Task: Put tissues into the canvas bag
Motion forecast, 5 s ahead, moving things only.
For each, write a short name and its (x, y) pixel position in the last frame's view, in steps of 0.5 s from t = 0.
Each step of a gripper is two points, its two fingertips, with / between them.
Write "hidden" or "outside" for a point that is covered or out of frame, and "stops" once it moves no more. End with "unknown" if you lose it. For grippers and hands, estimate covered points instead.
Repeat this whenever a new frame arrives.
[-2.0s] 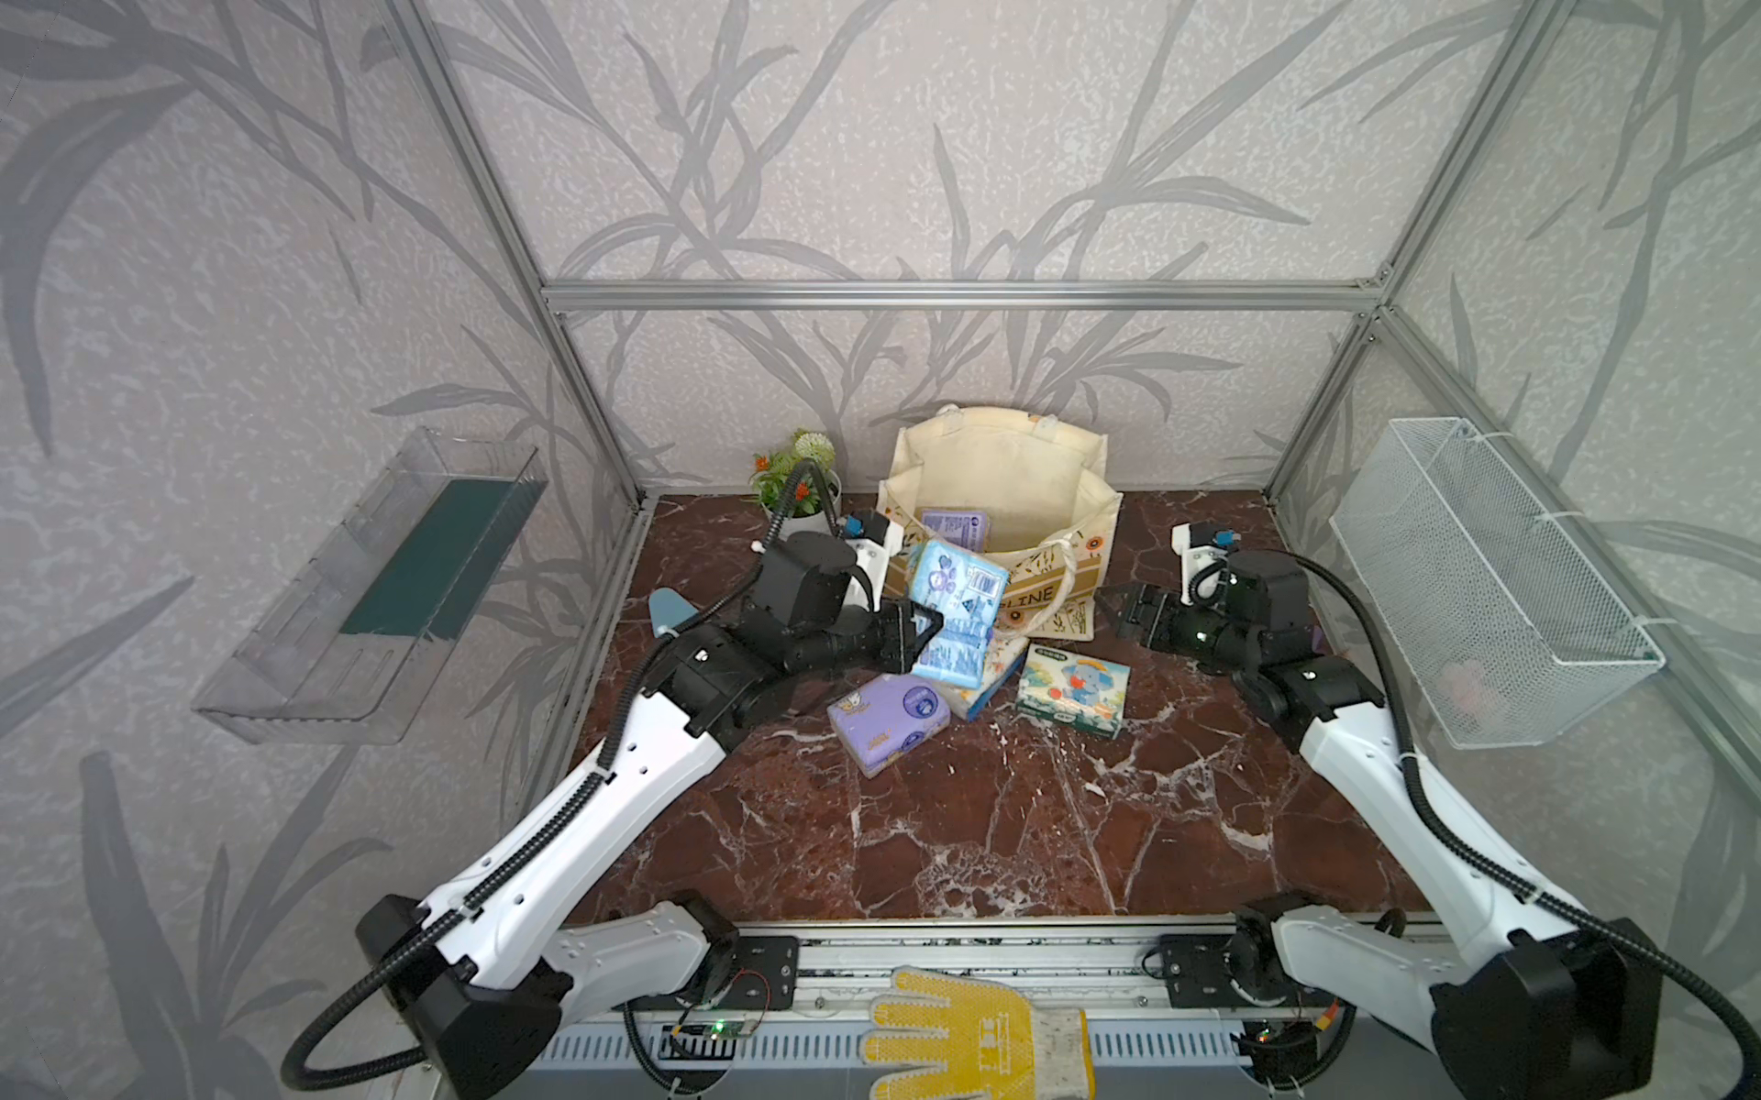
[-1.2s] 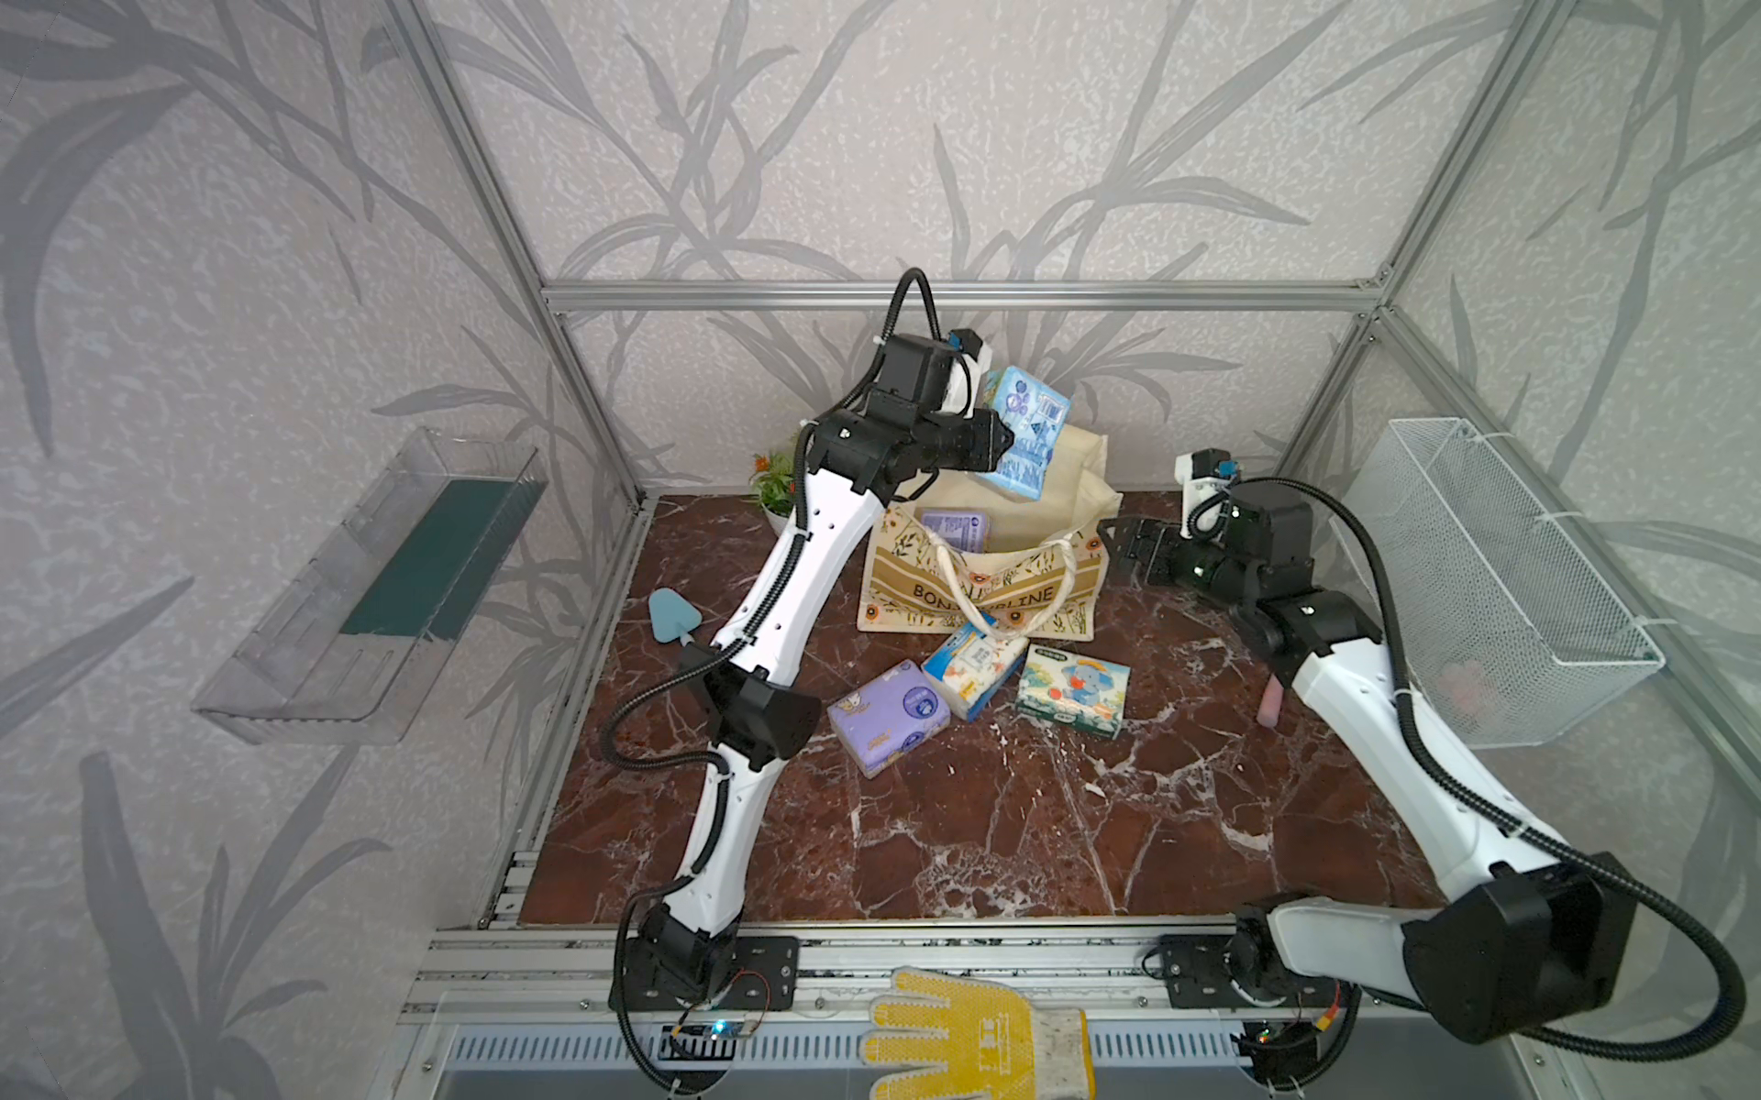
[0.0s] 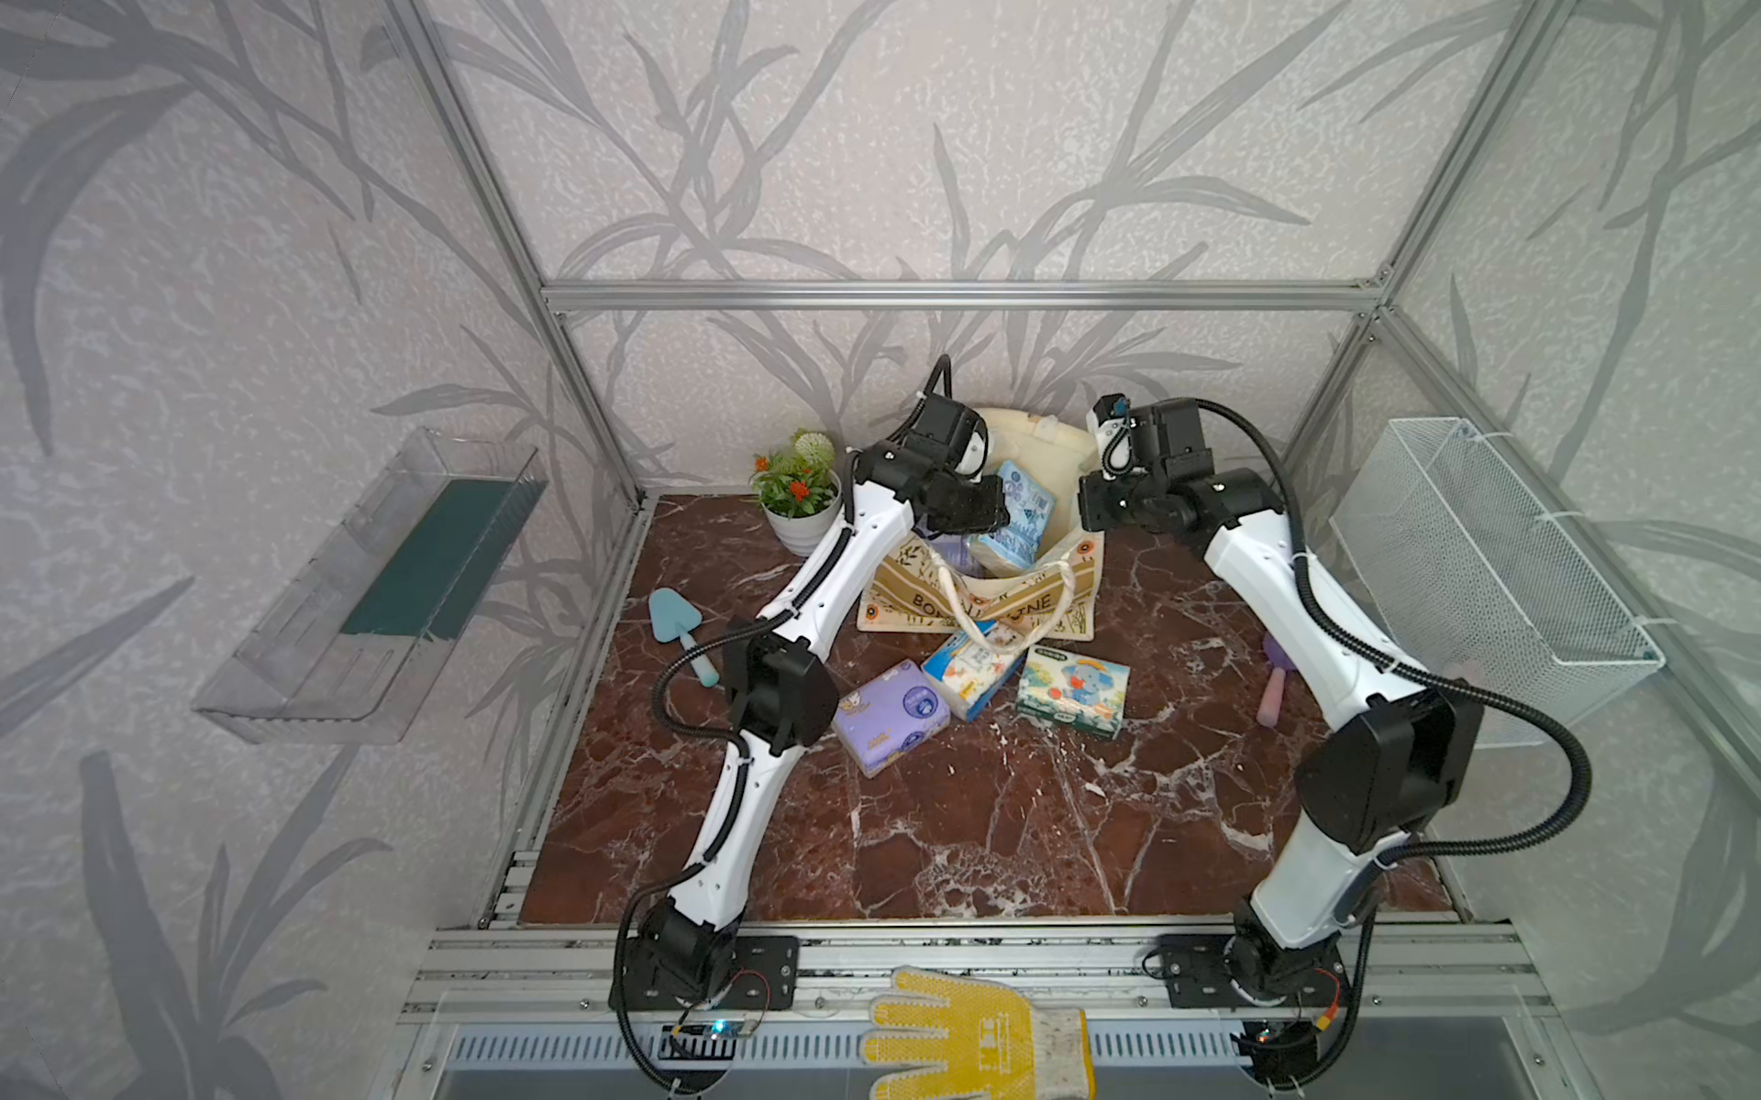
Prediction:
light blue tissue pack: (1010, 517) (1013, 533) (1015, 550) (1006, 564) hidden hidden (1001, 561) stops
left gripper: (1010, 509)/(1004, 522) (1014, 522)/(1008, 538) (1018, 536)/(1013, 553) (1013, 551)/(1007, 568) (1013, 541)/(1009, 565) (1011, 521)/(1008, 555) (1018, 488)/(1014, 529) (1029, 474)/(1023, 521) (1006, 492)/(999, 544) (940, 542)/(933, 596) (886, 607)/(883, 657)
right gripper: (1081, 495)/(1084, 522) (1080, 510)/(1083, 538) (1079, 525)/(1081, 553) (1075, 517)/(1080, 549) (1073, 500)/(1079, 533) (1084, 490)/(1090, 523) (1096, 494)/(1101, 527) (1095, 490)/(1102, 525) (1092, 493)/(1104, 531) (1107, 532)/(1119, 575) (1113, 612)/(1125, 655)

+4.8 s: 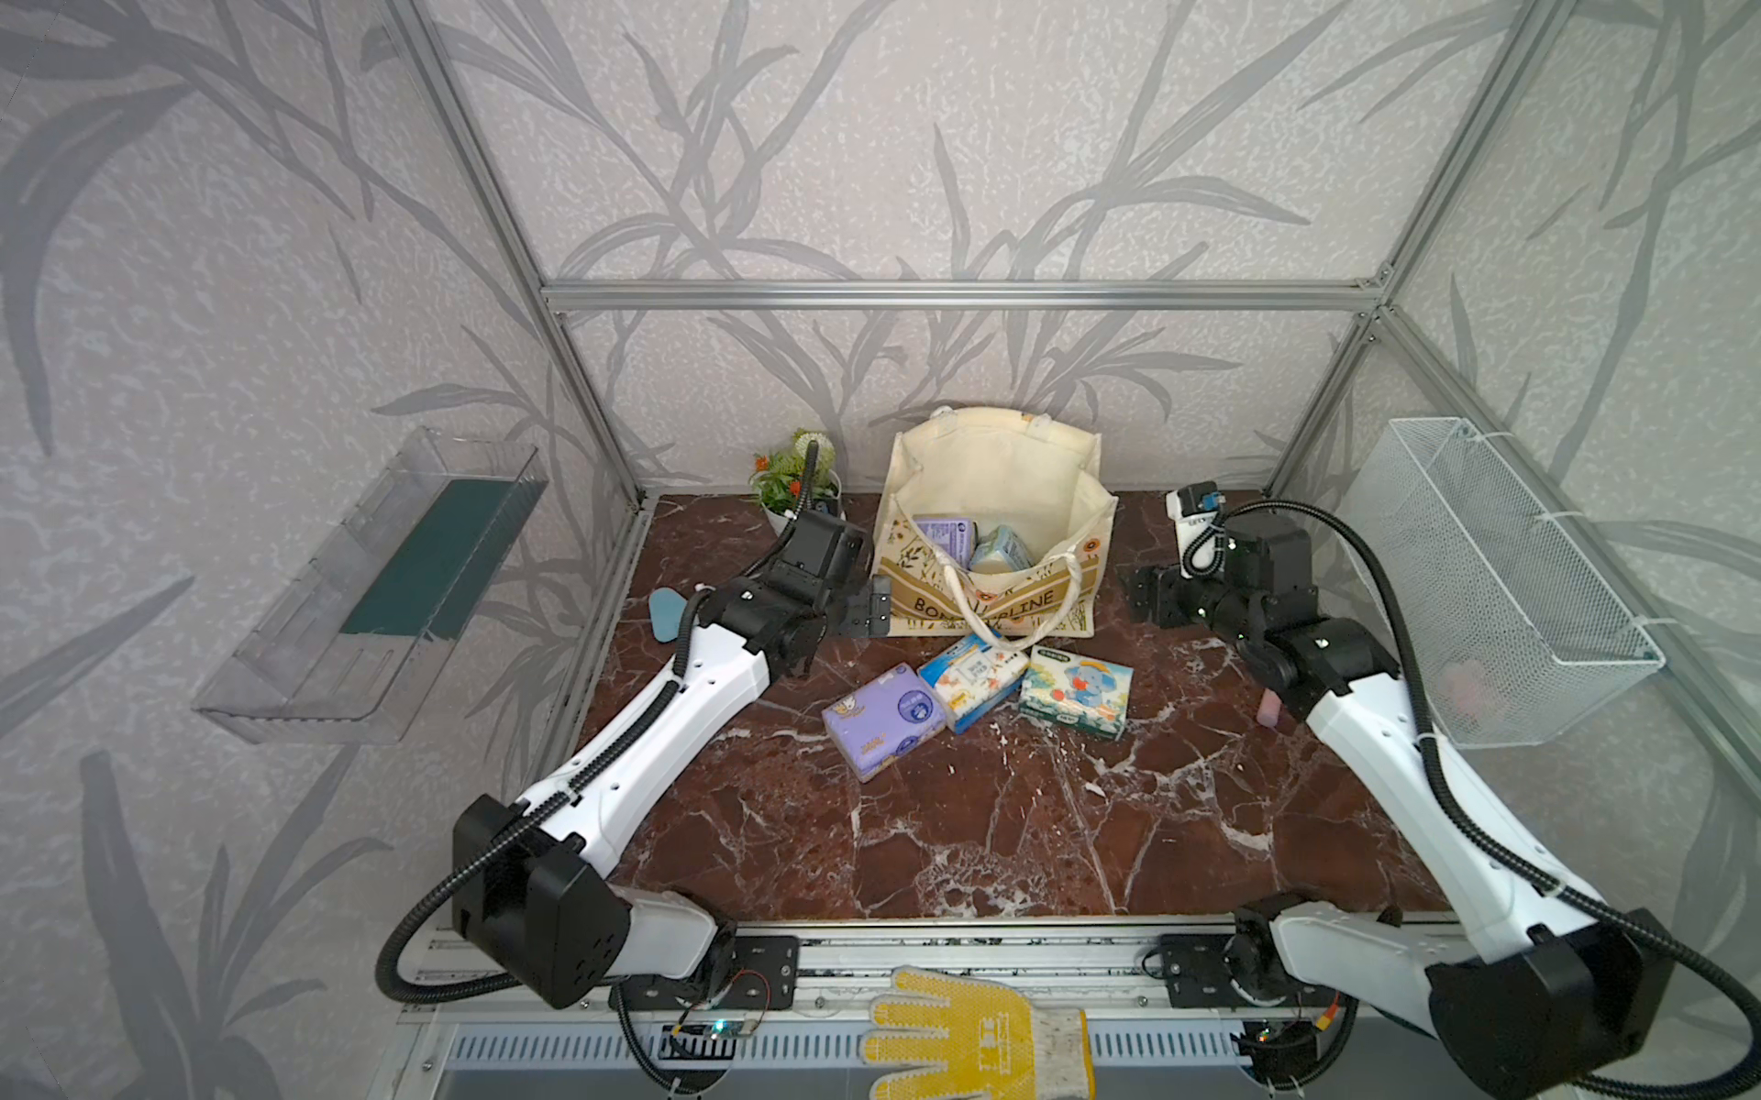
purple tissue pack: (886, 718) (886, 718) (886, 718) (886, 718) (892, 724) (908, 742) (914, 754) stops
left gripper: (891, 583)/(886, 635) (880, 633)/(879, 681) (880, 648)/(880, 694) (881, 661)/(880, 702) (892, 689)/(891, 722) (912, 719)/(908, 746) (918, 740)/(910, 765) (908, 734)/(899, 758) (928, 746)/(915, 768) stops
right gripper: (1123, 572)/(1134, 616) (1102, 657)/(1115, 698) (1076, 715)/(1089, 759) (1068, 741)/(1079, 784) (1054, 750)/(1066, 790) (1028, 756)/(1041, 794) (1000, 761)/(1014, 800) (982, 760)/(995, 797) (967, 762)/(978, 797) (957, 762)/(970, 793) (947, 764)/(963, 792)

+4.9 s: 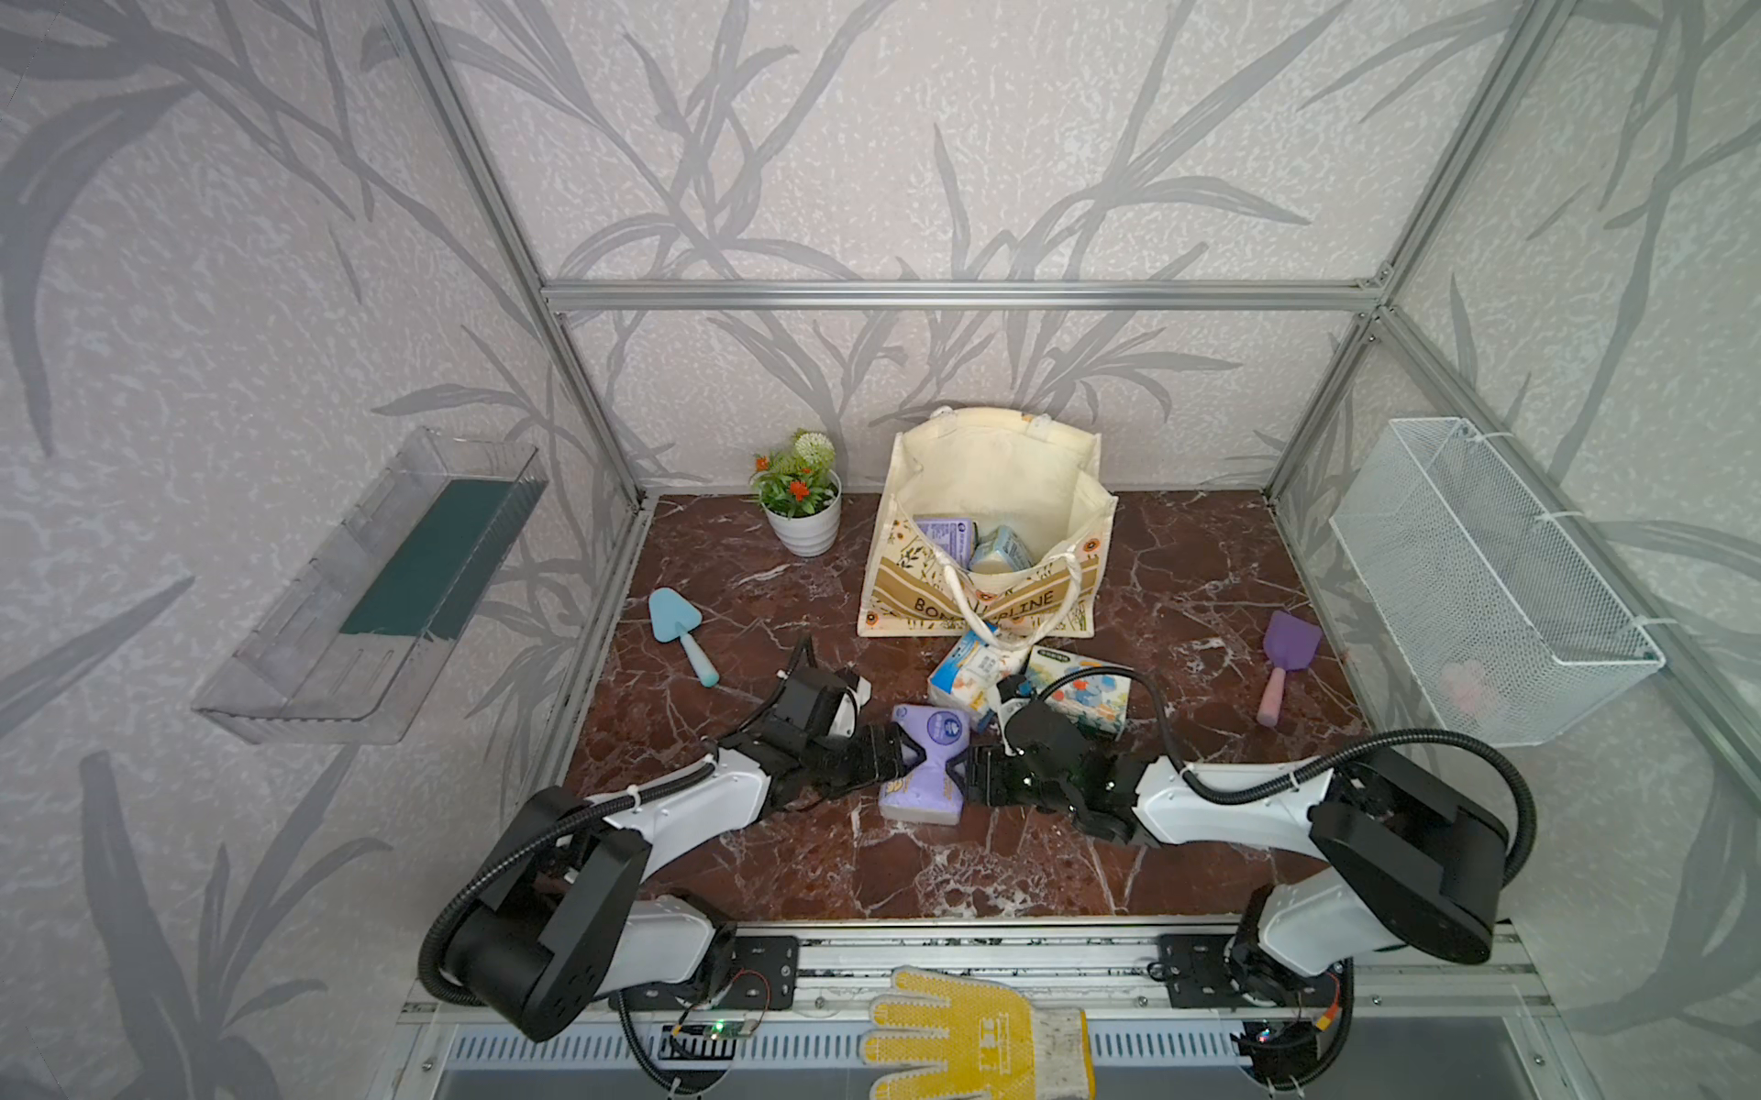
purple tissue pack: (925, 762) (927, 762) (930, 762) (932, 760) (928, 759) (916, 748) (902, 692) (903, 602) (934, 498) (979, 423) (1015, 489)
left gripper: (925, 751)/(911, 770) (933, 754)/(916, 773) (937, 751)/(921, 773) (934, 753)/(920, 773) (926, 754)/(915, 773) (916, 745)/(905, 764) (902, 693)/(891, 709) (899, 605)/(891, 621) (929, 501)/(921, 517) (974, 425)/(966, 438) (1012, 481)/(1004, 494)
right gripper: (947, 764)/(963, 792) (949, 764)/(966, 792) (956, 769)/(970, 797) (962, 772)/(973, 797) (967, 775)/(979, 800) (991, 758)/(1004, 787) (1021, 711)/(1038, 748) (1035, 673)/(1056, 712) (1039, 648)/(1062, 688) (1050, 629)/(1074, 670) (1071, 616)/(1093, 663)

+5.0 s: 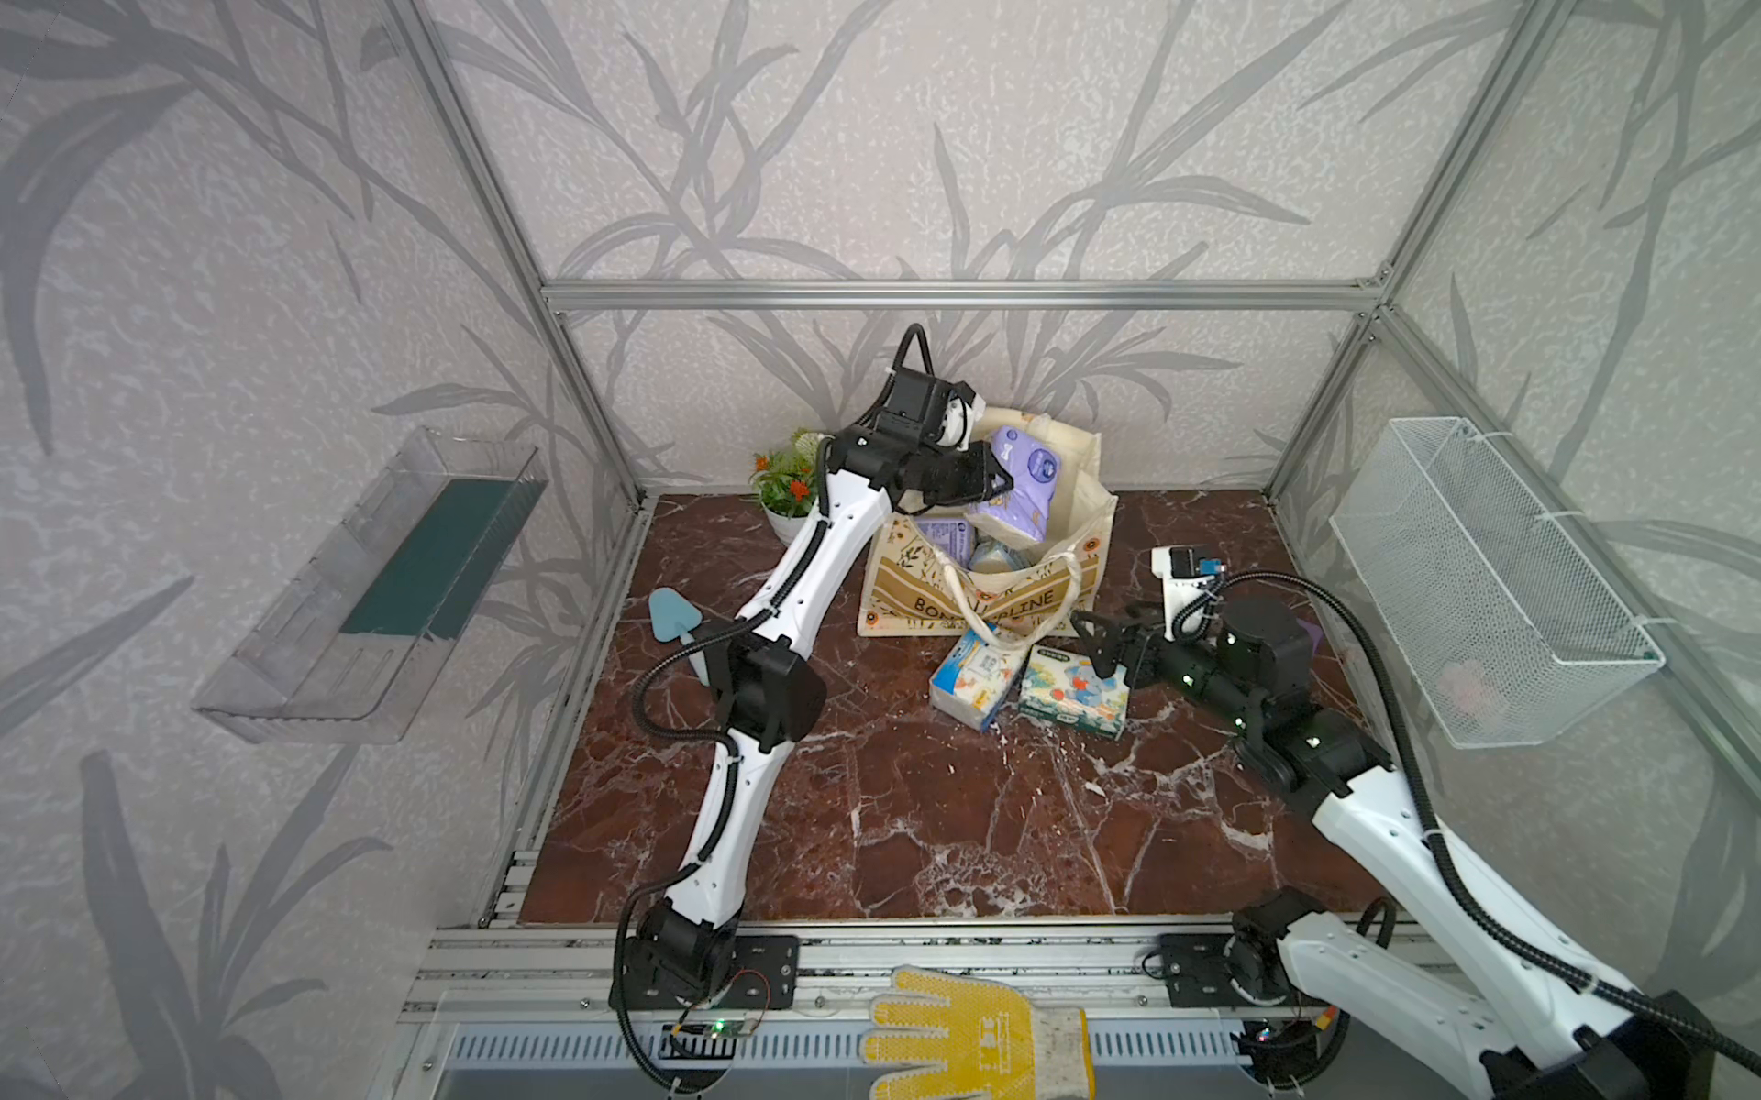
purple tissue pack: (1015, 487) (1010, 517) (1009, 534) stops
multicolored dotted tissue pack: (1076, 690) (1076, 690) (1076, 690) (1076, 690) (1076, 690) (1076, 690) (1076, 690) (1070, 694) (1053, 720) (1042, 733) (1040, 736)
left gripper: (1013, 478)/(1004, 492) (1010, 509)/(1001, 522) (1015, 523)/(1005, 538) (1013, 504)/(1014, 530) (1019, 468)/(1026, 508) (1036, 461)/(1038, 511) (1007, 514)/(998, 566) (975, 550)/(964, 606) (950, 582)/(941, 638) (936, 611)/(927, 664) (925, 637)/(921, 689)
right gripper: (1070, 616)/(1092, 663) (1073, 621)/(1095, 668) (1087, 636)/(1106, 679) (1108, 659)/(1121, 697) (1101, 672)/(1110, 702) (1102, 659)/(1113, 689) (1088, 651)/(1099, 679) (1080, 655)/(1093, 683) (1060, 704)/(1076, 733) (1038, 749)/(1058, 777) (1042, 743)/(1060, 772)

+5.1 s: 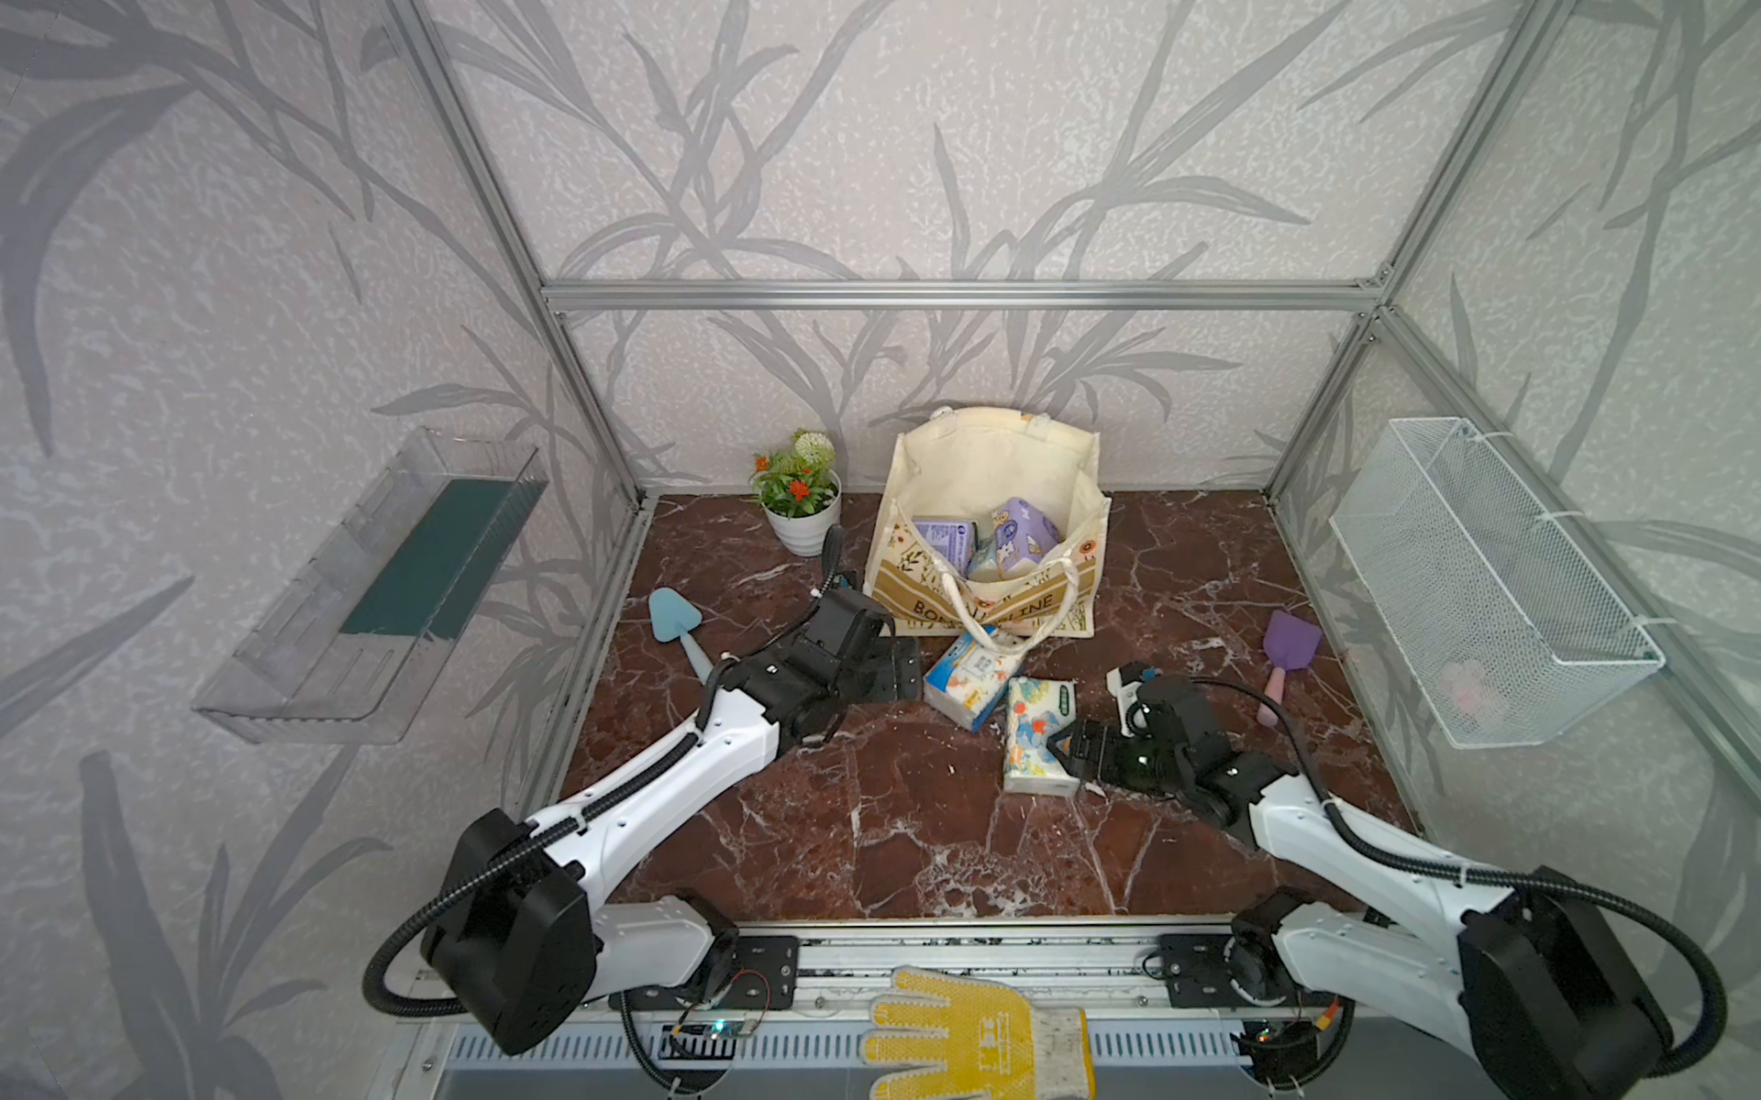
multicolored dotted tissue pack: (1040, 737) (1040, 737) (1040, 737) (1035, 734) (1041, 736) (1059, 726) (1069, 724) (1095, 712) (1136, 682) (1159, 642) (1175, 589)
right gripper: (1046, 737)/(1062, 767) (1037, 734)/(1057, 764) (1024, 723)/(1046, 754) (1024, 720)/(1043, 748) (1034, 723)/(1050, 747) (1062, 712)/(1076, 737) (1076, 710)/(1090, 733) (1106, 696)/(1117, 720) (1150, 668)/(1158, 691) (1179, 628)/(1187, 653) (1195, 575)/(1202, 600)

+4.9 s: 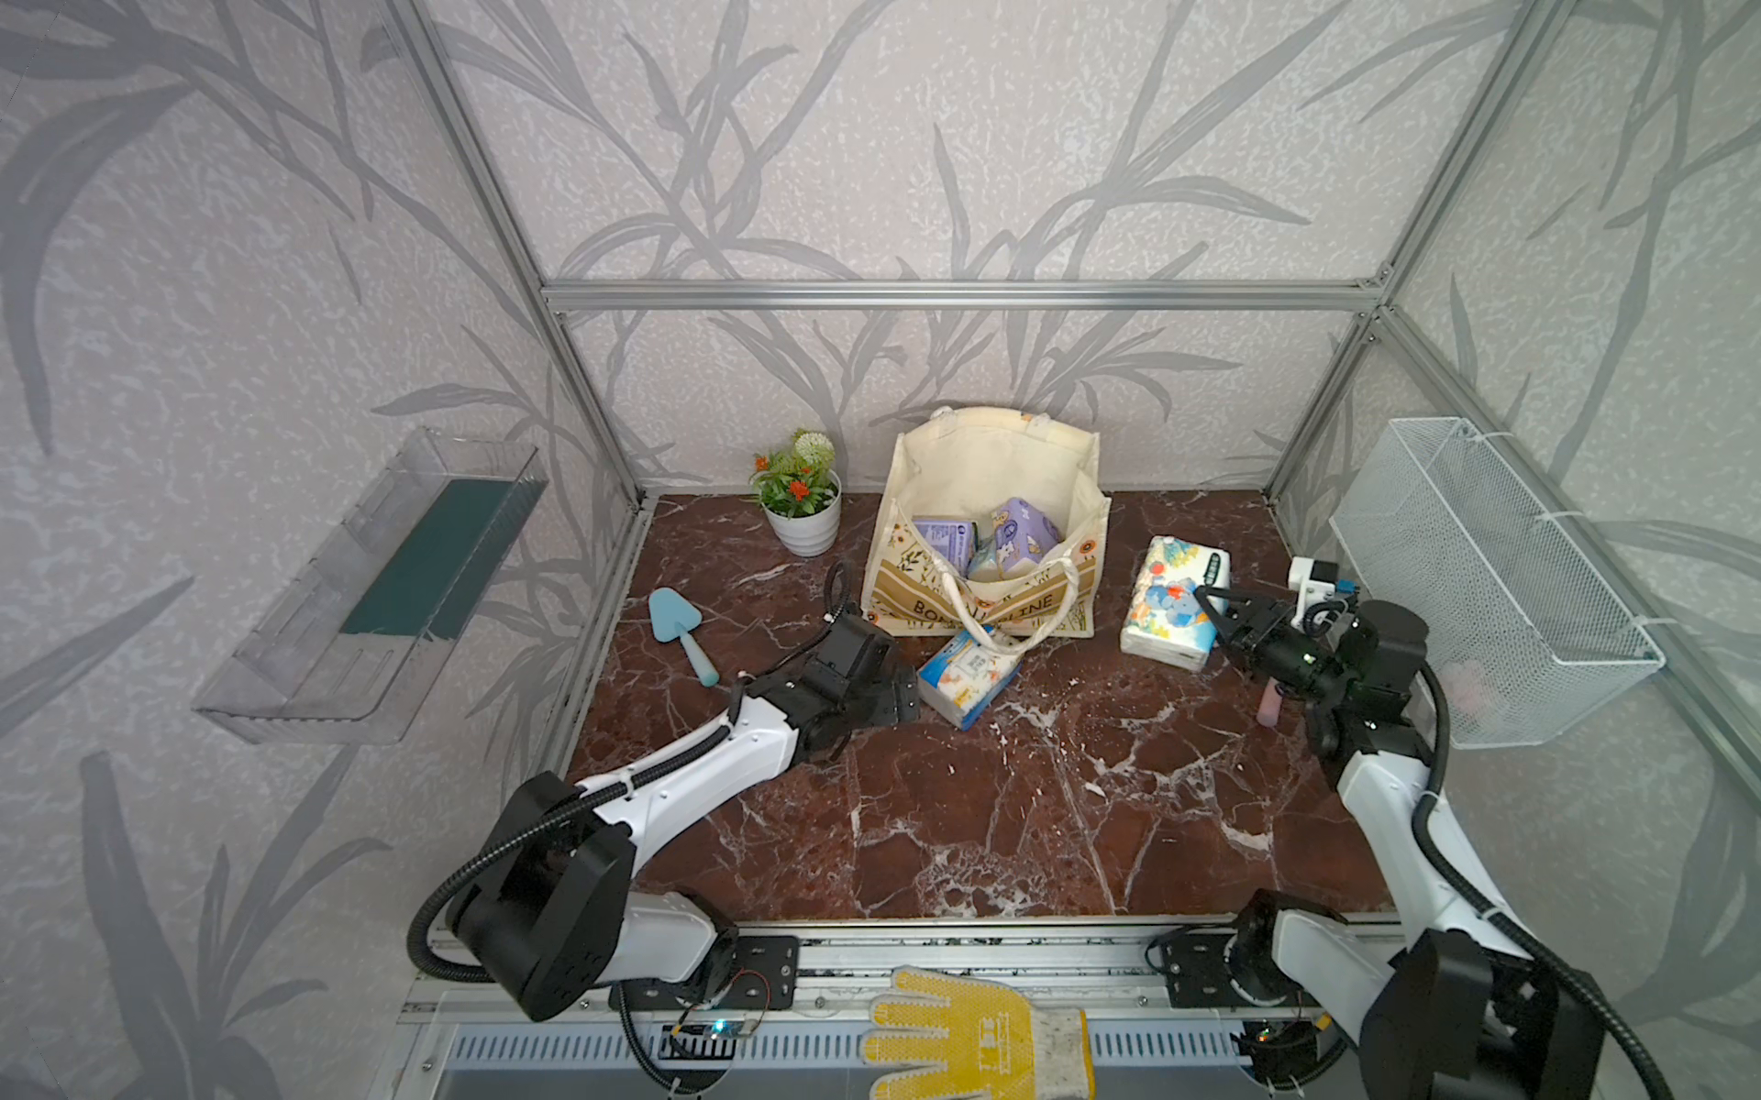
multicolored dotted tissue pack: (1175, 602) (1175, 536) (1103, 448) (966, 462) (955, 501) (941, 520) stops
left gripper: (919, 676)/(916, 723) (922, 679)/(922, 726) (925, 685)/(922, 729) (922, 685)/(919, 729) (913, 684)/(910, 728) (908, 682)/(908, 726) (908, 679)/(908, 723) (908, 676)/(908, 720) (916, 649)/(918, 693) (938, 638)/(934, 680) (955, 645)/(947, 679)
right gripper: (1194, 588)/(1202, 613) (1197, 522)/(1202, 547) (1123, 434)/(1131, 456) (977, 446)/(985, 465) (958, 489)/(967, 505) (935, 511)/(947, 528) (935, 517)/(947, 536) (944, 500)/(938, 533) (987, 526)/(995, 567) (1048, 582)/(1061, 626) (1069, 678)/(1080, 720)

